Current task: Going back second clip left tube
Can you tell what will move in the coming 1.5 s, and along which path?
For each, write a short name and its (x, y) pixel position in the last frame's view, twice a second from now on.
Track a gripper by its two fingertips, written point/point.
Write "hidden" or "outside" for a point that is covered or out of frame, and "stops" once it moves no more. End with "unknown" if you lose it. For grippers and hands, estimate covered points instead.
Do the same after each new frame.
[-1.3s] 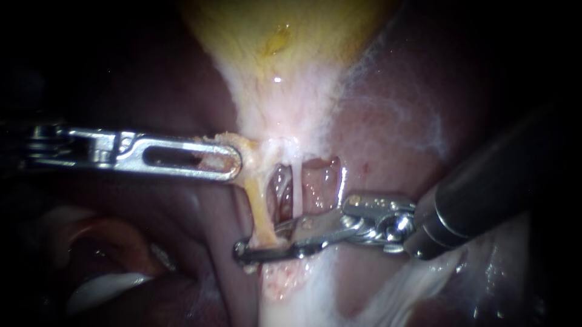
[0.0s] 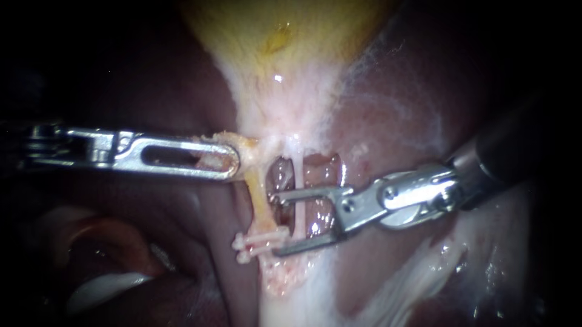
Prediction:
yellowish duct: (258, 202) (258, 201) (267, 201) (276, 202)
left gripper: (238, 163)/(236, 158) (238, 163)/(236, 158) (254, 164)/(252, 159) (270, 165)/(267, 160)
right gripper: (271, 198)/(274, 252) (336, 168)/(340, 224) (352, 161)/(356, 218) (356, 159)/(359, 216)

